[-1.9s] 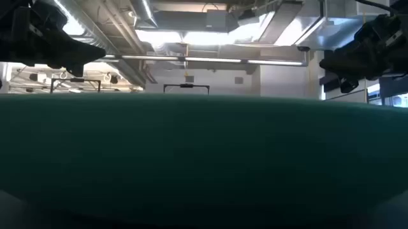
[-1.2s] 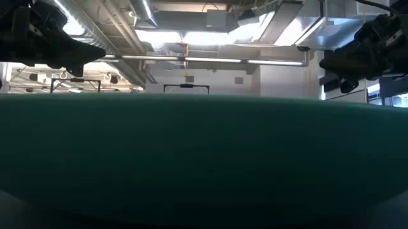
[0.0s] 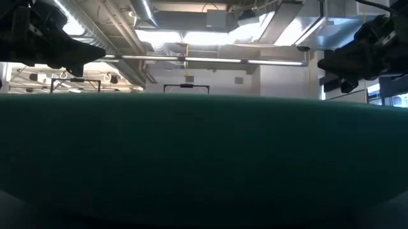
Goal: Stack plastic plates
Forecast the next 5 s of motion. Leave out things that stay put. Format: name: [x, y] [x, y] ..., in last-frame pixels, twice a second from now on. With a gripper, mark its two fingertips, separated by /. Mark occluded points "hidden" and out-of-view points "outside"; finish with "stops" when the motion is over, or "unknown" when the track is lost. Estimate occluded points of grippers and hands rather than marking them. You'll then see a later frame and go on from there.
robot's left gripper: [104, 53]/[104, 53] [104, 53]/[104, 53] [104, 53]/[104, 53] [104, 25]/[104, 25] [99, 4]/[99, 3] [98, 0]/outside [98, 1]/outside stops
robot's right gripper: [319, 66]/[318, 66] [318, 64]/[318, 65] [318, 64]/[318, 64] [318, 62]/[317, 63] [314, 67]/[314, 68] [286, 69]/[286, 70] [256, 78]/[259, 81] [238, 77]/[247, 82] [233, 108]/[243, 114] [233, 130]/[243, 135] [235, 137]/[242, 140]

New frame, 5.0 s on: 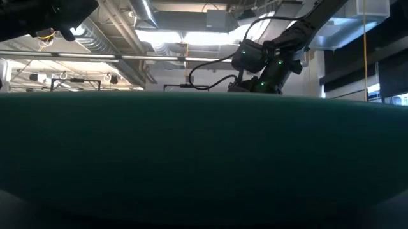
green plastic plate: hidden hidden hidden hidden [351, 82] [392, 81] hidden hidden hidden hidden hidden
robot's right gripper: [235, 137]/[242, 140] [239, 139]/[240, 139] [234, 122]/[234, 122] [254, 82]/[254, 82] [326, 78]/[326, 78] [351, 89]/[351, 89] [368, 124]/[368, 124] [364, 126]/[365, 126] [344, 110]/[345, 113] [354, 144]/[352, 144] [342, 156]/[342, 156]

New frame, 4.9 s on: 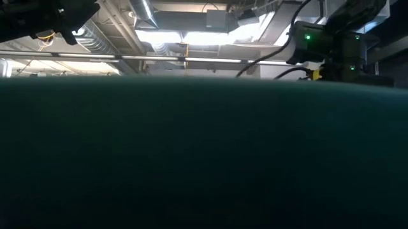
robot's left gripper: [99, 5]/outside [99, 5]/outside [99, 5]/outside [100, 7]/outside [100, 7]/[98, 0] [100, 8]/[99, 1] [100, 8]/[99, 1] [101, 9]/[99, 2] [104, 13]/[102, 6] stops
robot's right gripper: [347, 156]/[347, 156] [308, 151]/[308, 151] [268, 149]/[268, 149] [239, 148]/[239, 148] [232, 121]/[232, 121] [247, 142]/[247, 142] [265, 148]/[265, 148] [245, 113]/[245, 113] [217, 102]/[217, 102] [241, 88]/[237, 103] [291, 77]/[281, 95]

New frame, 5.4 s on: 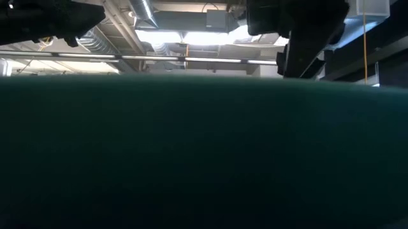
green plastic plate: [199, 155] [199, 155] [199, 155] [240, 160] [273, 119] [264, 109] [249, 112] [253, 120] [258, 128] stops
robot's left gripper: [105, 14]/[104, 9] [105, 16]/[104, 11] [106, 17]/[105, 12] [106, 16]/[105, 12] [106, 16]/[105, 12] [106, 17]/[105, 12] [106, 17]/[105, 12] [106, 17]/[105, 12] [107, 19]/[106, 15] [121, 30]/[120, 24] [134, 34]/[134, 26]
robot's right gripper: [292, 85]/[289, 103] [278, 137]/[283, 144] [269, 149]/[270, 150] [270, 141]/[270, 141] [269, 84]/[269, 84] [267, 72]/[267, 72] [265, 104]/[265, 104] [268, 111]/[269, 112] [243, 75]/[243, 78] [230, 64]/[228, 65] [231, 43]/[227, 46]

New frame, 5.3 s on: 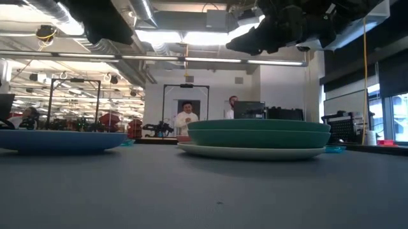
blue plastic plate: [59, 141] [59, 141] [59, 141] [65, 138] [81, 131] [120, 115] [186, 97] [228, 100] [242, 109] [251, 130] [251, 130]
robot's left gripper: [132, 43]/[131, 36] [87, 77]/[83, 73] [53, 113]/[44, 111] [36, 149]/[24, 153] [31, 147]/[30, 147] [90, 112]/[90, 112] [156, 98]/[156, 99] [206, 100]/[206, 101] [215, 113]/[215, 113] [218, 107]/[213, 110] [194, 80]/[189, 81]
robot's right gripper: [232, 44]/[228, 47] [232, 44]/[228, 48] [232, 52]/[229, 56] [232, 52]/[229, 56] [232, 52]/[229, 56] [250, 51]/[247, 56] [272, 74]/[269, 77] [281, 89]/[280, 90] [311, 104]/[314, 102] [311, 98]/[314, 95] [308, 94]/[311, 91]

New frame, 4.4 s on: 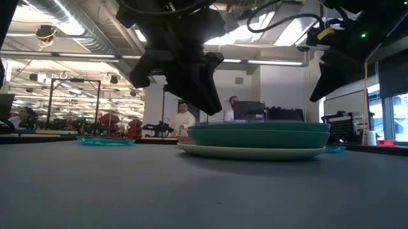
pink plastic plate: [201, 140] [201, 140] [201, 140] hidden hidden hidden [197, 130] [212, 107] [232, 93] [239, 100] [242, 111]
robot's left gripper: [219, 110]/[214, 113] [199, 83]/[194, 85] [187, 93]/[186, 94] [190, 129]/[187, 132] [192, 142]/[190, 145] [191, 148]/[190, 149] [190, 138]/[189, 139] [202, 105]/[202, 105] [216, 89]/[215, 89] [216, 97]/[216, 97] [216, 94]/[215, 94]
robot's right gripper: [312, 99]/[315, 97] [309, 96]/[312, 93] [304, 88]/[308, 84] [303, 87]/[307, 82] [303, 86]/[306, 82] [302, 86]/[306, 82] [302, 86]/[306, 82] [302, 86]/[306, 82] [302, 86]/[306, 82] [299, 84]/[302, 80] [298, 84]/[301, 79]

